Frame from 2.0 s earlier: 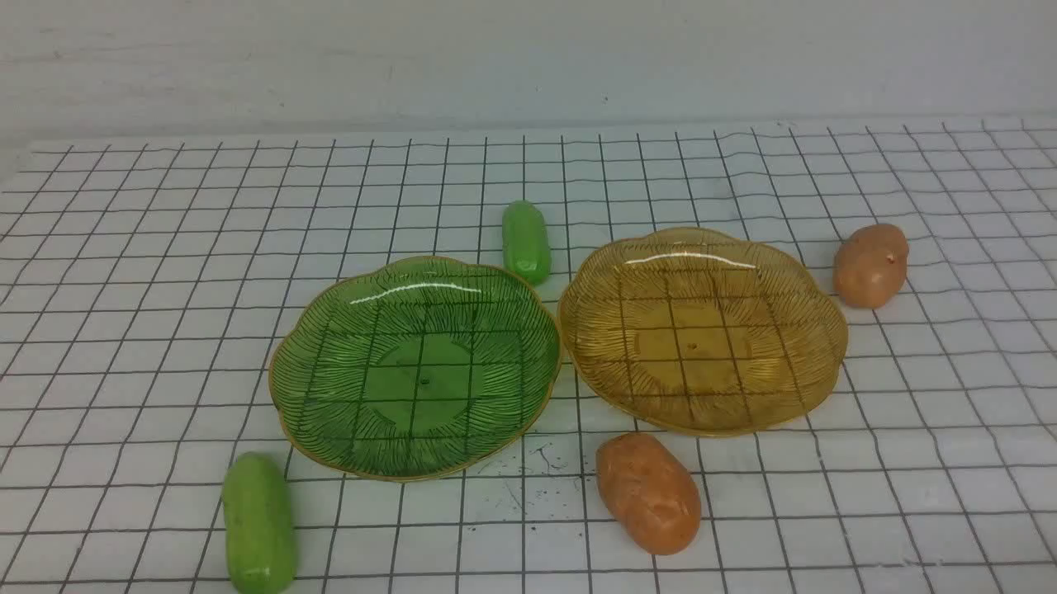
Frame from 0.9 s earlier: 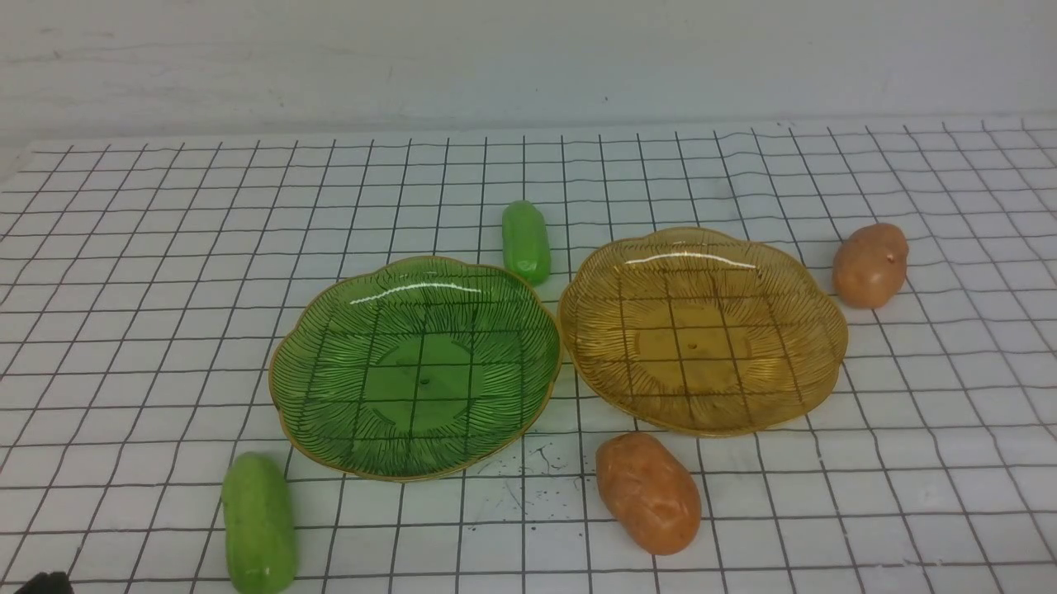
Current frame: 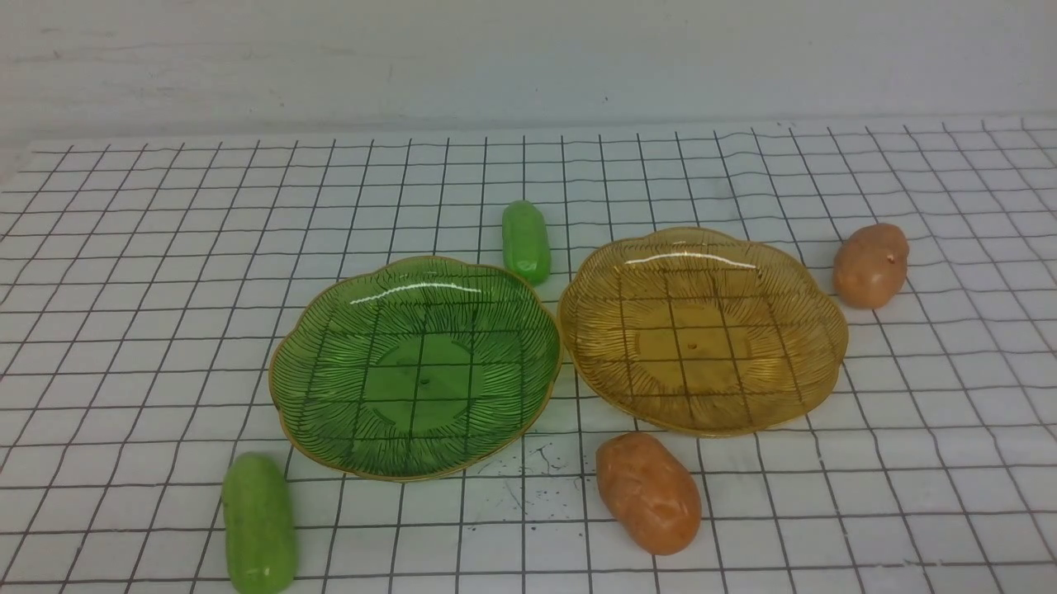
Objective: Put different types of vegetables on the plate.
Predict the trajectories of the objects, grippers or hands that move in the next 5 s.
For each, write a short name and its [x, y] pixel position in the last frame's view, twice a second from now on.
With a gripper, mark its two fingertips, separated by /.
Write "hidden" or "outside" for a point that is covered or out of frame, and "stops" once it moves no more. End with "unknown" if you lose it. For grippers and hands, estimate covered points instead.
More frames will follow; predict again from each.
long green cucumber: [259, 523] [259, 523] [259, 523] [259, 523] [255, 525] [244, 530] [296, 434] [355, 332] [406, 353] [441, 363] [441, 363]
robot's left gripper: outside outside [189, 527]/[189, 527] [200, 502]/[208, 502] [195, 499]/[283, 495] [225, 535]/[279, 531] [273, 449]/[320, 440] [338, 336]/[388, 336] [356, 319]/[395, 317] [280, 291]/[280, 291] [171, 392]/[171, 392]
robot's right gripper: outside outside outside [1029, 529]/[1029, 529] [985, 503]/[985, 503] [977, 508]/[977, 508] [975, 508]/[975, 508] [960, 485]/[960, 485] [830, 411]/[830, 410] [696, 444]/[712, 432] [634, 493]/[713, 469]

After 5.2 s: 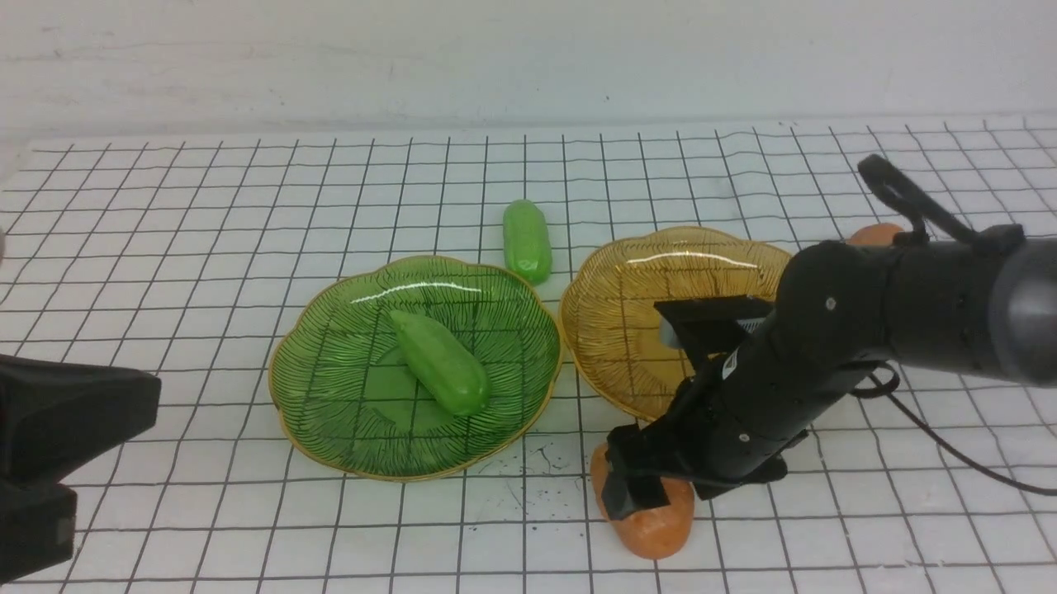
brown potato: [642, 497] [698, 368] [753, 264] [753, 276] [726, 270] [718, 259] [723, 259] [731, 266] [743, 277] stops
brown potato: [872, 266] [872, 266] [872, 266] [872, 266] [872, 266] [872, 266] [872, 266] [873, 246] [824, 248] [739, 307] [712, 340]
robot's left gripper: [149, 397]/[149, 397] [99, 395]/[99, 395] [88, 429]/[88, 429] [60, 451]/[60, 451] [88, 421]/[88, 421] [110, 425]/[110, 425] [113, 431]/[113, 431] [114, 442]/[114, 442] [114, 440]/[114, 440] [113, 439]/[113, 439] [165, 359]/[165, 359]
robot's right gripper: [614, 503]/[694, 483] [633, 534]/[692, 515] [734, 269]/[798, 252] [725, 279]/[796, 268] [820, 150]/[888, 140] [889, 191]/[940, 207] [852, 238]/[911, 262] [860, 223]/[915, 243] [762, 240]/[823, 246] [704, 282]/[778, 280] [791, 155]/[839, 143]

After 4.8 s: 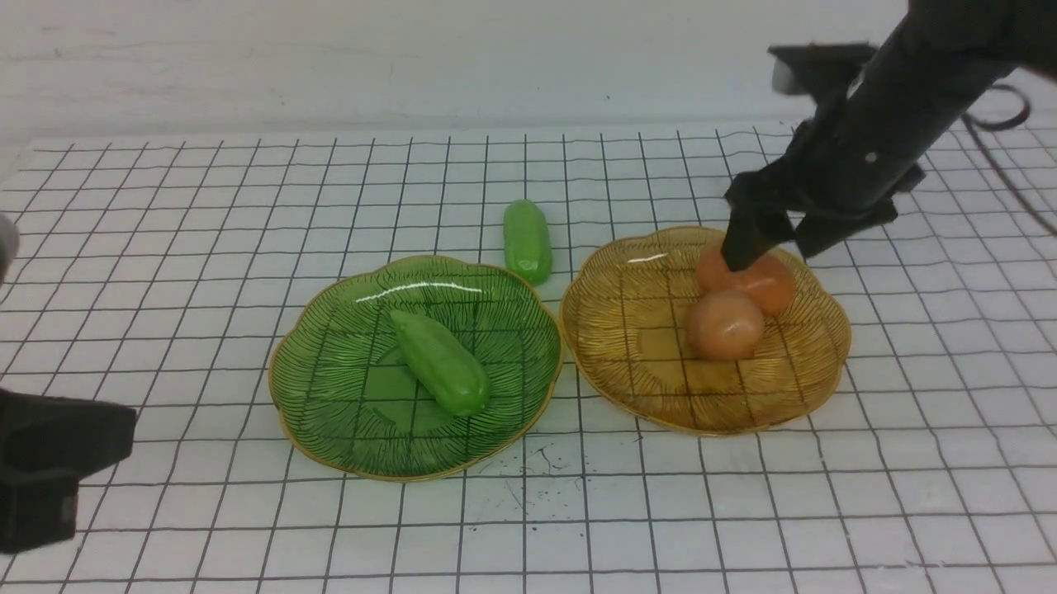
short green cucumber: [527, 243] [527, 243] [527, 243] [527, 243] [527, 243] [528, 243] [527, 229] [505, 107] [421, 163] [364, 299] [366, 391]
brown potato: [725, 325] [699, 356] stops
robot's left gripper: [121, 430]/[121, 430] [249, 297]/[249, 297] [455, 180]/[455, 180] [498, 182]/[518, 187] [510, 223]/[560, 234] [510, 246]/[558, 258] [515, 237]/[555, 246] [491, 106]/[539, 116] [388, 164]/[443, 177] [313, 339]/[366, 347] [299, 362]/[375, 379]
robot's right gripper: [733, 259]/[795, 247] [888, 5]/[900, 2] outside outside [1050, 377]/[1050, 377] [1048, 394]/[1048, 394] [1047, 401]/[1047, 401] [1012, 371]/[1012, 371] [994, 348]/[994, 348] [994, 347]/[994, 347] outside

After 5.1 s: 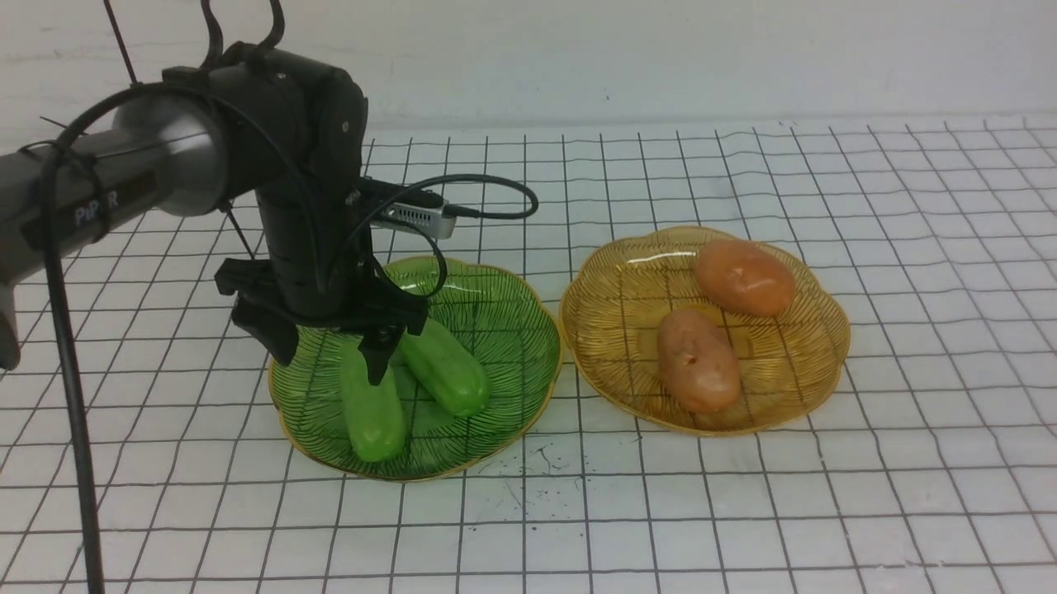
robot's left gripper: [296, 359]/[373, 377] [334, 344]/[336, 344] [232, 163]/[232, 163] outside outside [10, 546]/[10, 546] outside stops

